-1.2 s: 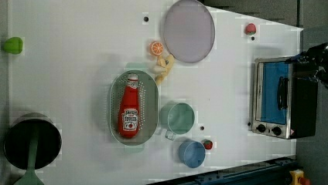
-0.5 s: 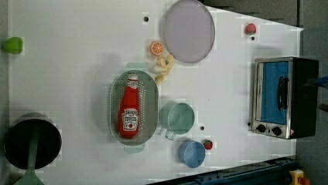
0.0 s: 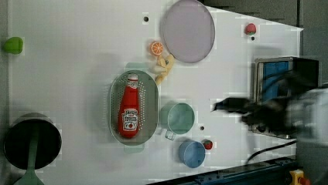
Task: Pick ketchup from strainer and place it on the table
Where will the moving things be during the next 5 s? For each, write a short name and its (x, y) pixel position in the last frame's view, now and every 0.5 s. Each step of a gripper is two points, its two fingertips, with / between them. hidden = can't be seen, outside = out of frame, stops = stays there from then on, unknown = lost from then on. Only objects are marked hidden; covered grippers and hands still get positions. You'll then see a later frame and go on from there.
red ketchup bottle: (130, 108) (130, 108) (130, 108) (130, 108) (130, 108) (130, 107) (139, 104) (152, 100) (174, 89) (221, 67) (264, 58)
robot gripper: (212, 110)/(240, 120) (156, 135)/(184, 141) (136, 137)/(162, 141) (122, 136)/(145, 139) (120, 131)/(142, 133) (118, 124)/(140, 126) (125, 119)/(147, 122) (134, 115)/(159, 119) (153, 104)/(180, 110) (200, 81)/(227, 87) (245, 67)/(269, 74)

